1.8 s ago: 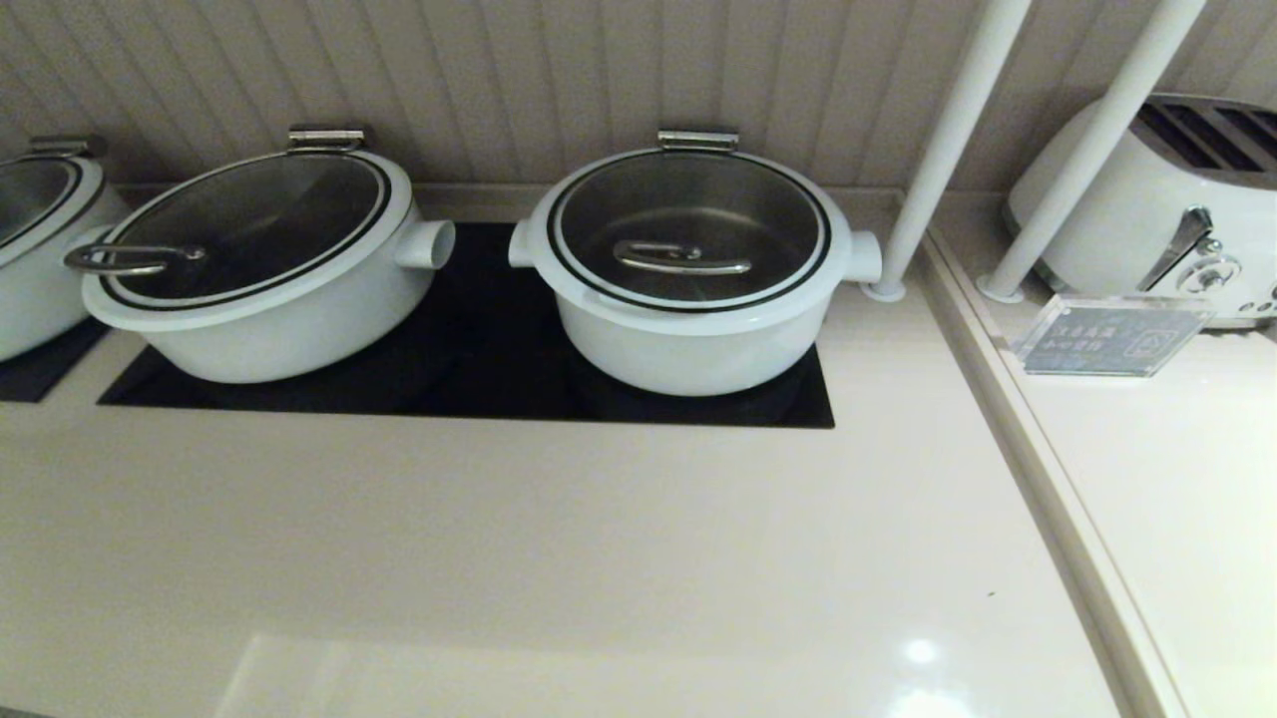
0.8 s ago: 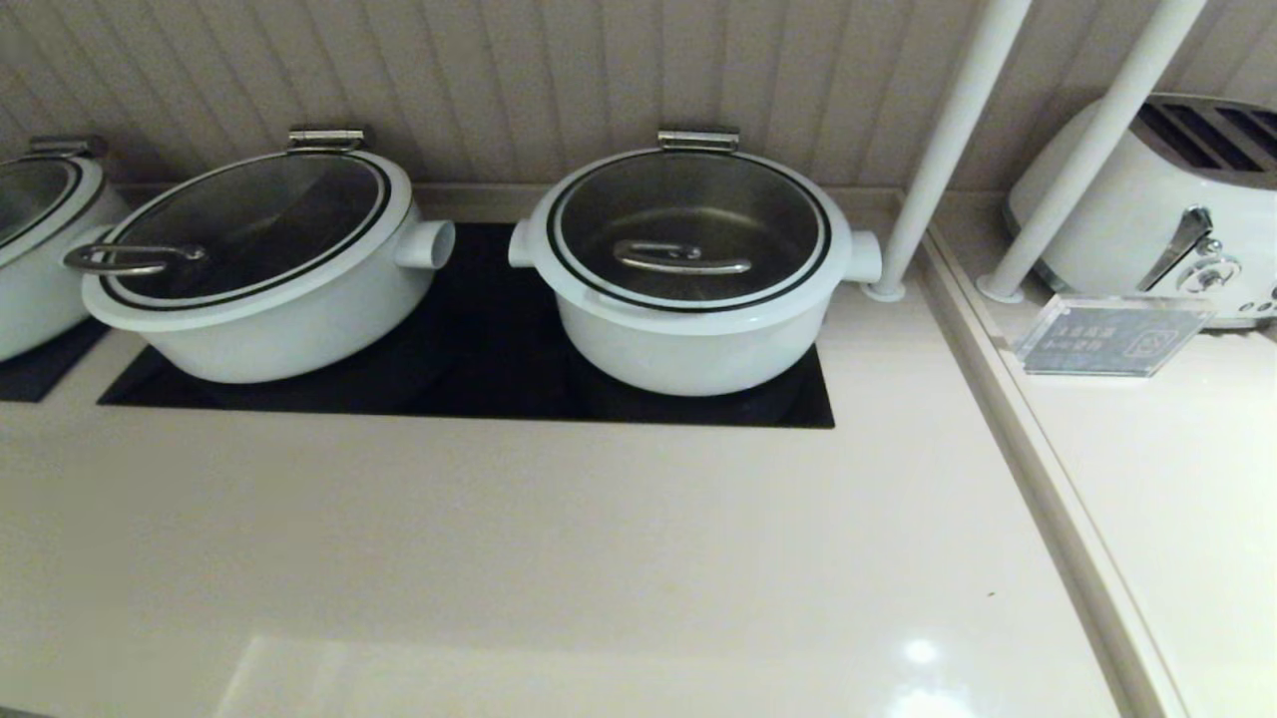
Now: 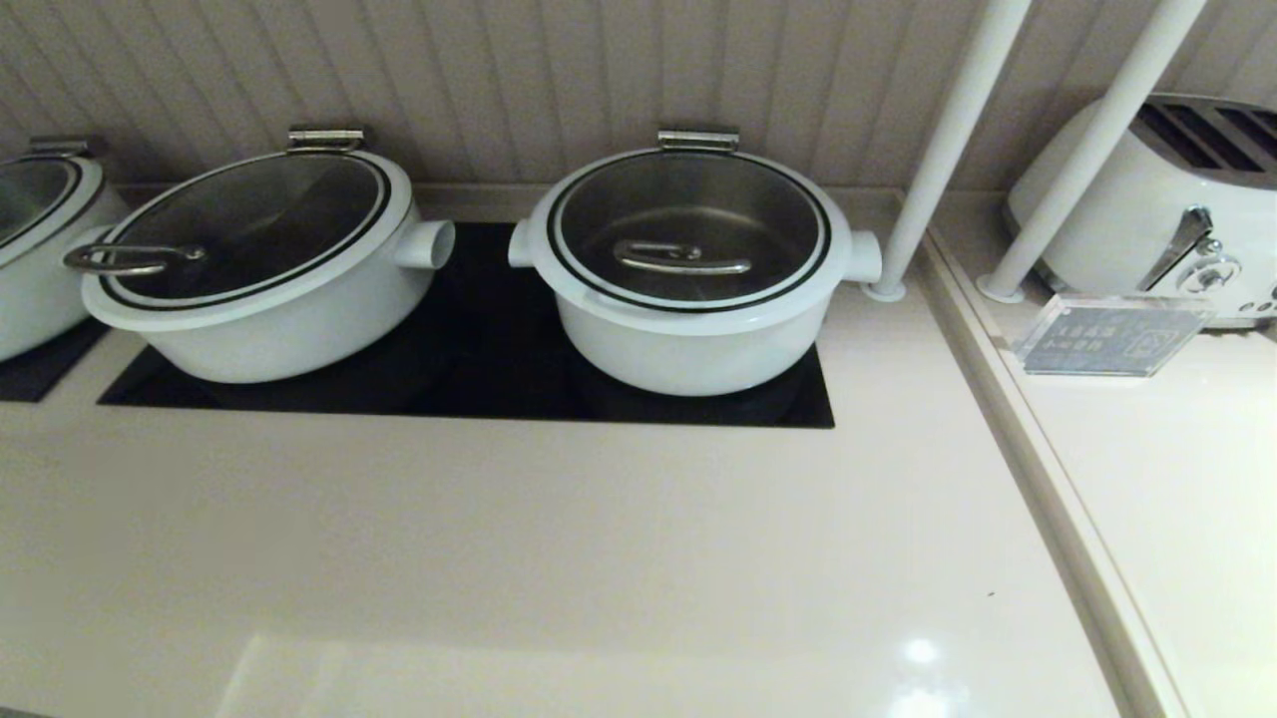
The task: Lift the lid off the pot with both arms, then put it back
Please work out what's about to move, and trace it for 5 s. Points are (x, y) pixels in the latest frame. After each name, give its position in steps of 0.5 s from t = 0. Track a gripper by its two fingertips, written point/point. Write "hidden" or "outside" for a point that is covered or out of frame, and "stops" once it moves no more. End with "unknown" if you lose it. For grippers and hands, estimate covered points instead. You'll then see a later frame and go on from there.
robot's right gripper: outside (1170, 498)/(1172, 493) (1055, 390)/(1056, 386) (944, 340)/(946, 337) (831, 344)/(832, 341) (761, 303)/(763, 301) (705, 324)/(707, 322) (694, 294)/(696, 293) (690, 279)/(693, 277) (701, 257)/(703, 255) (708, 240)/(711, 238)

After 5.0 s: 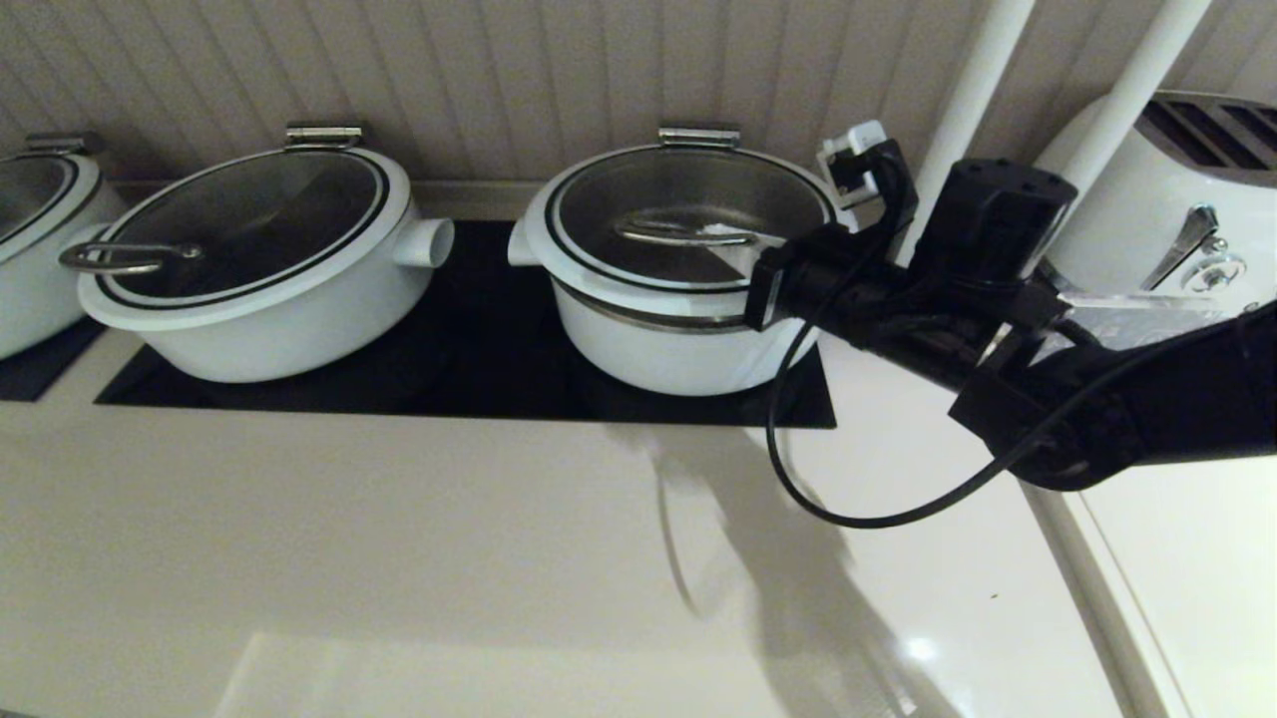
robot's left gripper: outside outside outside outside outside outside outside (122, 272)/(128, 274) (392, 262)/(396, 264) (537, 285)/(540, 287) (570, 268)/(573, 270)
robot's right gripper: (708, 240)/(711, 238) (712, 228)/(715, 227) (713, 212)/(716, 211) (714, 198)/(716, 197) (713, 194)/(716, 193) (713, 194)/(716, 192) (713, 190)/(716, 189) (713, 179)/(716, 178) stops

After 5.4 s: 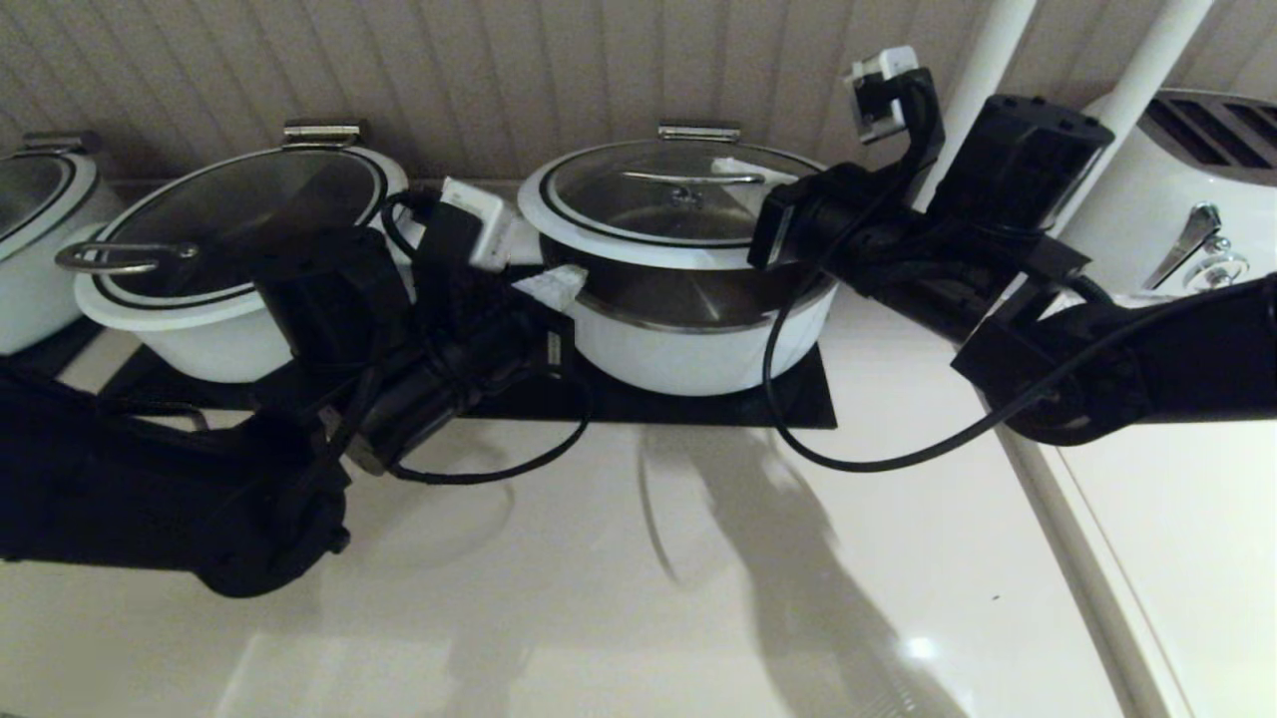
robot's left gripper: (582, 259)/(585, 260) (595, 237)/(598, 238) (605, 218)/(608, 219) (597, 220)/(600, 221) (597, 212)/(600, 213) (602, 211)/(605, 212) (604, 208)/(607, 208) (605, 208)/(608, 209) (600, 207)/(603, 207) (596, 204)/(599, 205) (592, 199)/(595, 200)
robot's right gripper: (715, 174)/(718, 173) (714, 174)/(717, 173) (715, 172)/(718, 171) (718, 167)/(721, 166) (721, 163)/(724, 162) (723, 180)/(725, 179) (734, 205)/(737, 203) (753, 230)/(756, 229) (784, 238)/(787, 236) (818, 243)/(821, 242) (809, 295)/(812, 293)

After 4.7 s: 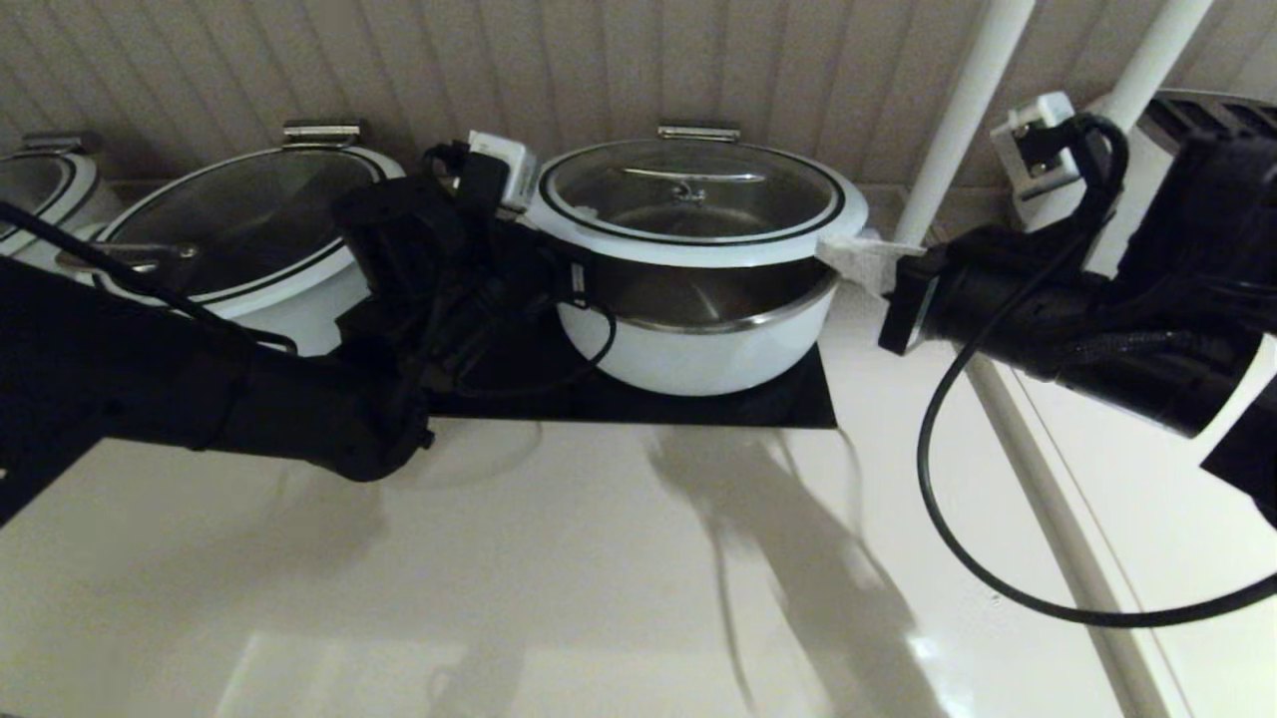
glass pot lid with white rim: (692, 201) (694, 202) (695, 203) (696, 201) (695, 198) (694, 195) (695, 192) (696, 189) (696, 187) (698, 178) (698, 172)
robot's left gripper: (591, 199)/(594, 199) (592, 201)/(595, 202) (594, 205)/(597, 206) (596, 199)/(599, 199) (597, 206)/(600, 207) (592, 248)/(595, 249) (559, 296)/(562, 297) (470, 265)/(474, 266) (291, 400)/(295, 401) (174, 553)/(180, 555) outside
robot's right gripper: (818, 257)/(821, 255) (800, 306)/(803, 305) (780, 309)/(782, 308) (761, 274)/(764, 273) (761, 248)/(764, 247) (761, 239)/(764, 238) (762, 232)/(765, 231) (763, 229)/(766, 228) (764, 226)/(766, 225) (767, 214)/(770, 213) (769, 204)/(772, 203)

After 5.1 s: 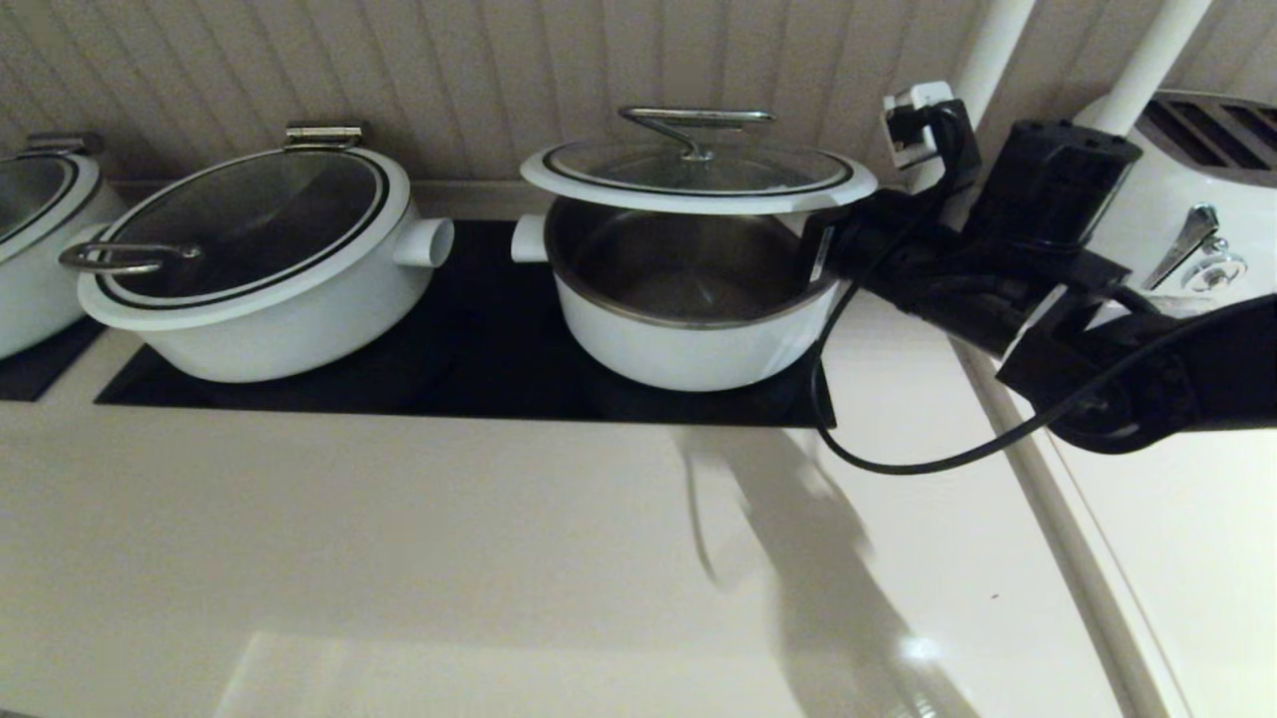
glass pot lid with white rim: (698, 172) (698, 169) (699, 157) (700, 149) (700, 137) (700, 126) (700, 117) (700, 110) (700, 106) (702, 87) (702, 72)
robot's right gripper: (769, 203)/(772, 202) (772, 199)/(775, 198) (774, 183)/(777, 182) (776, 172)/(779, 172) (779, 158)/(783, 158) (783, 137)/(786, 136) (783, 131)/(786, 131) (783, 124)/(786, 123) (785, 111)/(789, 110) (789, 82)/(793, 81) (790, 59)/(793, 59)

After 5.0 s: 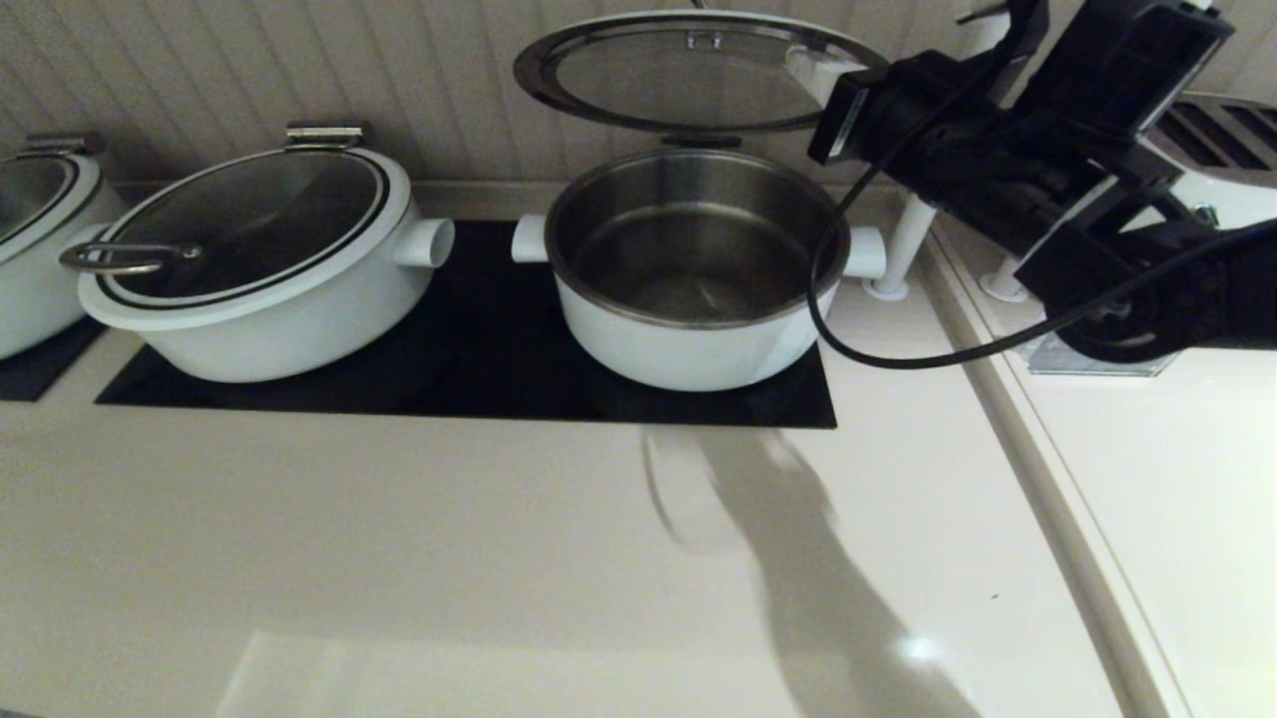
robot's right gripper: (790, 59)/(793, 59) (791, 32)/(794, 32) (789, 33)/(793, 33) (789, 51)/(793, 51) (796, 69)/(799, 68) (800, 105)/(803, 104) (825, 132)/(829, 131) (885, 98)/(889, 97) (919, 67)/(923, 66) (936, 60)/(940, 60) (921, 5)/(925, 5)

